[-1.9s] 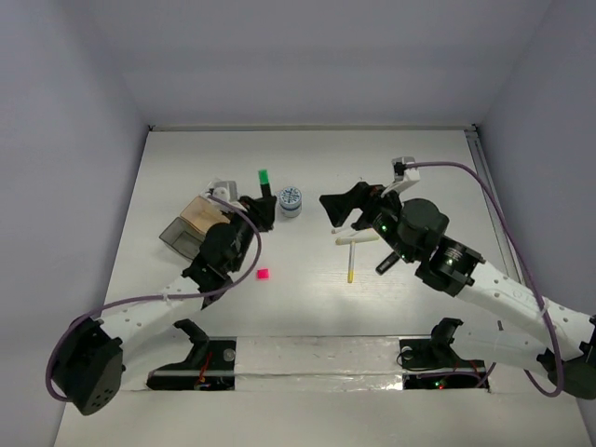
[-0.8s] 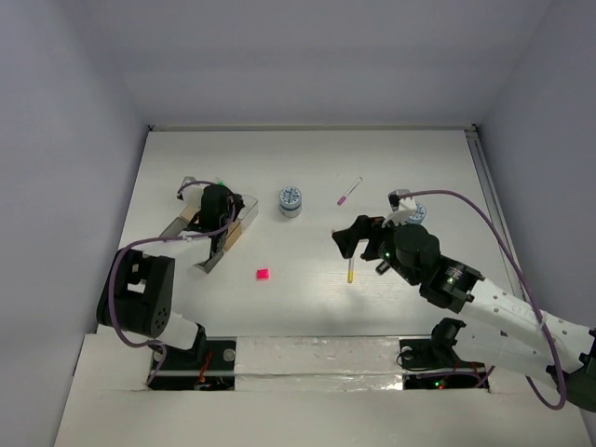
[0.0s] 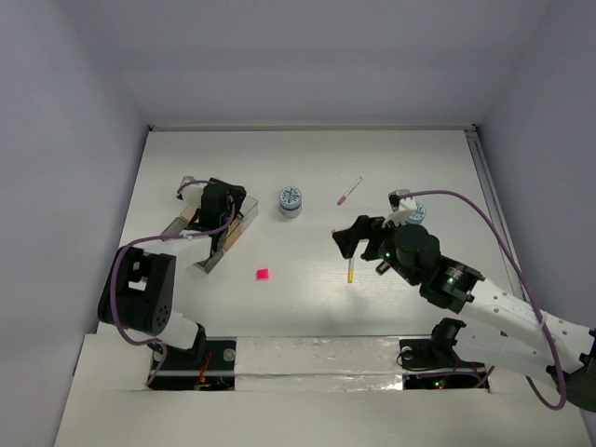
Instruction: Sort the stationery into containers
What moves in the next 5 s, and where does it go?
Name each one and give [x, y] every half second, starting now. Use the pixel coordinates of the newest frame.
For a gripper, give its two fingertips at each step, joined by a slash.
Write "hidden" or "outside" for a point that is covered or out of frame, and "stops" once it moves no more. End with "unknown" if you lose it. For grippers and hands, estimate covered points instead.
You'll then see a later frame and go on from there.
pink-tipped black highlighter: [389, 261] hidden [389, 261] [390, 261] [390, 260] [381, 247] [344, 233] [319, 228] [311, 226] [307, 227] [306, 227]
robot's left gripper: [232, 202]/[239, 189] [247, 171]/[251, 168] [307, 224]/[308, 224] [303, 232]/[307, 235] [308, 237]/[312, 240] [317, 247]/[322, 251] [315, 243]/[324, 248] [311, 243]/[321, 247] [312, 241]/[320, 245] [310, 241]/[312, 242] [309, 241]/[310, 242]
robot's right gripper: [335, 231]/[362, 228] [359, 242]/[360, 242] [379, 249]/[400, 257] [386, 252]/[406, 261] [389, 253]/[397, 257] [387, 240]/[396, 244] [332, 230]/[341, 231] [317, 222]/[325, 222] [305, 223]/[314, 223] stops

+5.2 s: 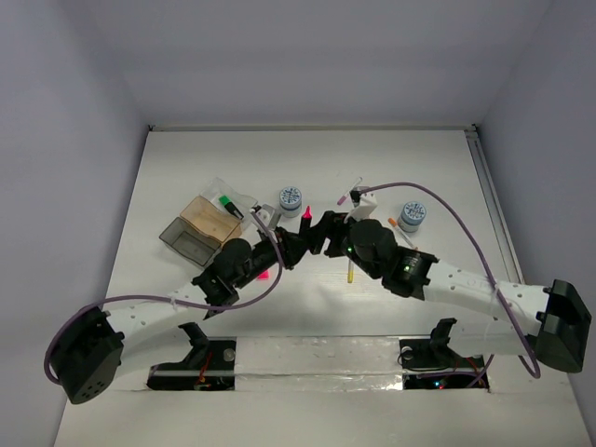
pink-tipped black highlighter: [305, 224] [277, 204] [260, 204] [242, 203] [225, 204] [211, 206] [216, 206] [252, 208] [265, 210] [267, 210] [275, 214]
robot's left gripper: [308, 237]/[309, 238] [285, 217]/[286, 218] [262, 212]/[264, 212] [247, 212]/[249, 212] [233, 214]/[234, 214] [223, 215]/[225, 215] [230, 216]/[232, 216] [266, 223]/[268, 223] [273, 223]/[274, 223] stops
robot's right gripper: [304, 229]/[325, 228] [318, 240]/[318, 240] [273, 283]/[285, 274] [272, 289]/[281, 268] [263, 285]/[269, 262] [259, 274]/[261, 265] [274, 264]/[278, 257] [301, 246]/[309, 244] [305, 246]/[319, 243] [309, 251]/[321, 247] [311, 250]/[318, 247]

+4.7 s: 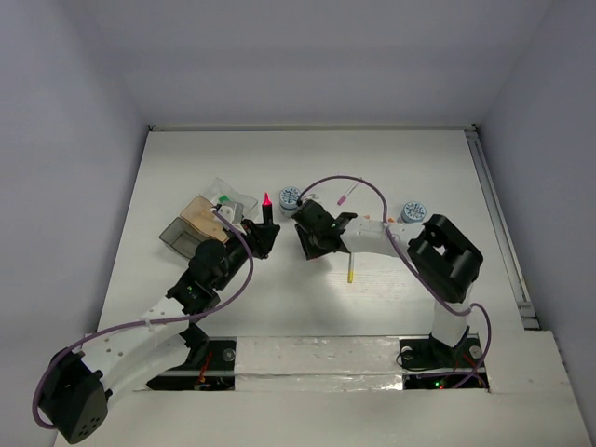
pink-tipped black highlighter: [267, 210] [280, 216] [294, 223] [297, 223] [292, 221] [287, 220] [284, 218] [283, 220] [285, 229] [287, 237] [290, 245]
pink highlighter cap: hidden hidden hidden hidden hidden hidden hidden [283, 203] [285, 213] [290, 221] [294, 230]
robot's left gripper: [274, 224]/[276, 224] [278, 225]/[279, 225] [297, 235]/[298, 236] [300, 237]/[302, 238] [296, 234]/[297, 235] [292, 232]/[294, 233] [289, 229]/[291, 230] [287, 232]/[289, 233] [288, 241]/[290, 241] [290, 249]/[292, 250] [289, 257]/[291, 258]
robot's right gripper: [309, 251]/[320, 247] [314, 248]/[322, 245] [328, 182]/[338, 182] [304, 178]/[312, 178] [292, 187]/[301, 187] [285, 194]/[294, 194] [281, 195]/[290, 195] [278, 202]/[286, 201] [279, 216]/[287, 214] [285, 224]/[293, 223] [289, 233]/[297, 233]

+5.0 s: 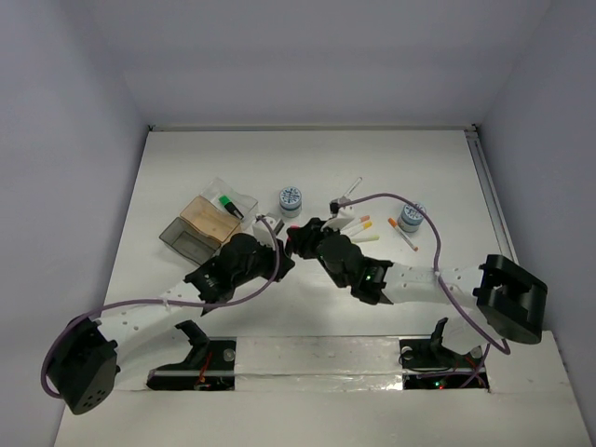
pink-tipped black highlighter: [290, 245] [293, 243] [285, 204] [272, 176] [277, 211] [291, 242] [296, 249] [299, 255] [300, 255] [301, 256] [303, 259]
pink highlighter cap: [294, 230] [297, 228] [285, 189] [266, 162] [272, 199] [288, 228] [294, 236] [298, 243] [299, 243] [301, 243] [303, 247]
robot's left gripper: [289, 257]/[291, 258] [292, 255]/[293, 256] [285, 254]/[287, 255] [278, 163]/[279, 164] [285, 224]/[286, 225] [303, 253]/[303, 255] [309, 262]/[310, 264] [310, 264]/[311, 265] [309, 263]/[310, 265] [312, 262]/[313, 264] [309, 268]/[310, 269]
robot's right gripper: [289, 233]/[296, 233] [291, 232]/[298, 234] [286, 240]/[292, 241] [302, 307]/[302, 307] [311, 256]/[328, 249] [295, 233]/[307, 210] [288, 244]/[290, 223] [286, 235]/[287, 230] [285, 235]/[286, 231] [291, 237]/[292, 232] [297, 243]/[298, 238]

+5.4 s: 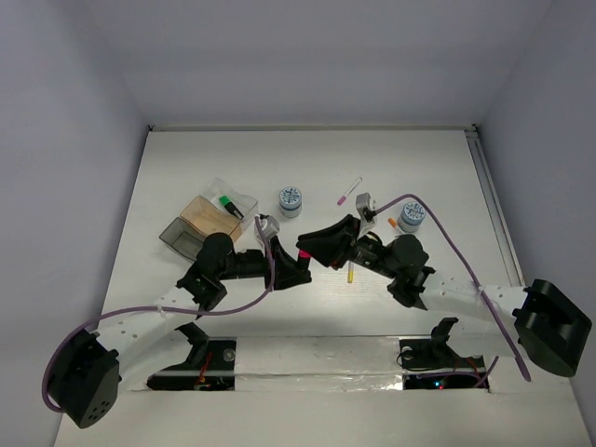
pink-tipped black highlighter: [303, 264] [301, 266] [298, 252] [296, 238] [294, 223] [289, 211] [263, 180] [229, 185] hidden hidden [240, 203]
pink highlighter cap: [304, 252] [303, 254] [299, 239] [295, 224] [292, 208] [287, 196] [258, 169] [221, 177] hidden hidden hidden
robot's left gripper: [309, 272]/[309, 274] [307, 274]/[308, 275] [307, 272]/[308, 274] [308, 270]/[308, 272] [303, 226]/[303, 228] [300, 216]/[301, 217] [272, 181]/[273, 181] [234, 191]/[236, 189] [234, 204]/[235, 202] [226, 204]/[238, 192] [233, 180]/[249, 173]
robot's right gripper: [296, 248]/[297, 244] [294, 249]/[296, 246] [296, 251]/[298, 248] [297, 250]/[299, 247] [293, 284]/[308, 271] [307, 277]/[323, 264] [323, 283]/[338, 276] [332, 286]/[348, 278] [333, 287]/[351, 279] [333, 287]/[353, 278] [329, 258]/[329, 258]

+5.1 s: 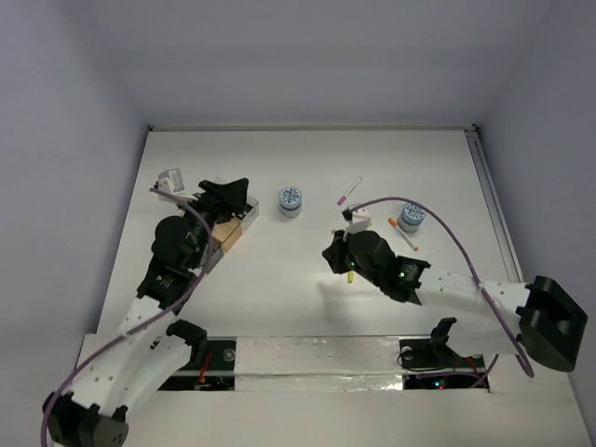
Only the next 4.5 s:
round jar with blue-white lid: [291, 201] [291, 201] [291, 201] [291, 201] [258, 199] [214, 205] [205, 210] [206, 213] stops
robot's left gripper: [226, 185]/[243, 179] [204, 210]/[231, 211] [203, 218]/[233, 224] [204, 218]/[235, 226] [199, 217]/[232, 225] [190, 218]/[224, 222] stops
robot's right gripper: [324, 250]/[325, 249] [282, 207]/[308, 202] [280, 204]/[305, 198] [283, 196]/[303, 191] [250, 190]/[270, 181] [197, 206]/[213, 193] [195, 211]/[210, 198] [195, 214]/[211, 201] [186, 209]/[205, 195] [202, 209]/[223, 194]

